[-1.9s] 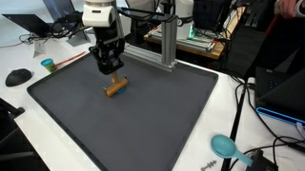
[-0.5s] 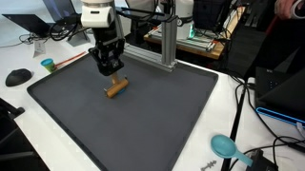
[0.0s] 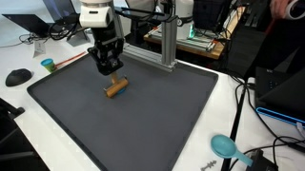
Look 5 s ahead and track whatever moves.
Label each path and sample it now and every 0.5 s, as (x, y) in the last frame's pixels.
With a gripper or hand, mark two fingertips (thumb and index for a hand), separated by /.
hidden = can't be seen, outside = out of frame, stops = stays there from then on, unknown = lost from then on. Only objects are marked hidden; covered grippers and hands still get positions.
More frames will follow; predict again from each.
wooden hand roller: (116, 85) (115, 85) (115, 84) (113, 83) (113, 83) (113, 83) (114, 85) (114, 84) (113, 84) (112, 83) (110, 82)
human hand: (290, 7)/(283, 18) (288, 7)/(280, 18) (286, 7)/(279, 18) (289, 6)/(283, 18) (289, 4)/(284, 15) (286, 3)/(281, 11) (285, 3)/(280, 11) (287, 3)/(282, 12) (290, 3)/(285, 13) (290, 3)/(286, 13) (285, 3)/(280, 11)

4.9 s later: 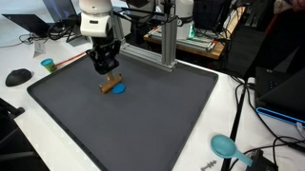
wooden hand roller: (110, 82) (111, 82) (113, 71) (116, 63) (122, 61) (122, 56) (121, 59) (119, 65) (117, 72) (118, 78) (118, 81)
human hand: (285, 3)/(280, 11) (285, 3)/(280, 11) (285, 2)/(281, 10) outside outside outside outside outside (294, 5)/(289, 13) outside outside
gripper: (104, 68)/(112, 64) (105, 68)/(113, 64) (104, 53)/(114, 50) (104, 40)/(115, 39) (113, 38)/(124, 37) (111, 29)/(121, 30) (110, 34)/(118, 36) (110, 35)/(118, 38) (107, 48)/(114, 51) (109, 57)/(115, 61) (109, 60)/(114, 64)

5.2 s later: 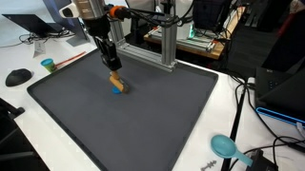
gripper: (108, 61)/(113, 65) (107, 62)/(111, 67) (106, 63)/(111, 68) (105, 64)/(110, 69) (104, 65)/(110, 69) (104, 65)/(110, 69) (105, 65)/(111, 69) (105, 65)/(111, 69) (106, 66)/(112, 69) (105, 66)/(111, 70) (105, 66)/(110, 71)

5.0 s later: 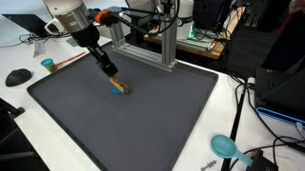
wooden hand roller: (119, 85) (118, 85) (117, 86) (114, 87) (107, 91) (105, 89) (107, 84) (110, 80) (117, 82) stops
gripper: (105, 66)/(110, 71) (104, 66)/(109, 71) (104, 66)/(108, 71) (103, 66)/(107, 71) (95, 71)/(99, 76) (95, 70)/(99, 75) (96, 57)/(100, 62) (101, 57)/(106, 61) (108, 62)/(113, 66) (107, 63)/(113, 67) (106, 64)/(112, 68)

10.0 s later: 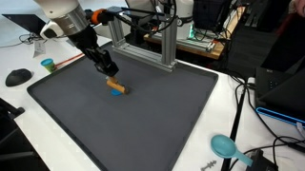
wooden hand roller: (117, 85) (118, 84) (119, 84) (119, 83) (120, 83) (121, 82) (122, 82) (122, 82) (121, 78) (122, 70) (120, 67)
gripper: (103, 67)/(110, 70) (104, 67)/(111, 70) (105, 67)/(112, 70) (105, 67)/(112, 70) (105, 67)/(113, 70) (106, 67)/(113, 70) (107, 67)/(114, 69) (106, 67)/(113, 69) (106, 61)/(111, 64) (114, 46)/(117, 49) (113, 41)/(112, 45)

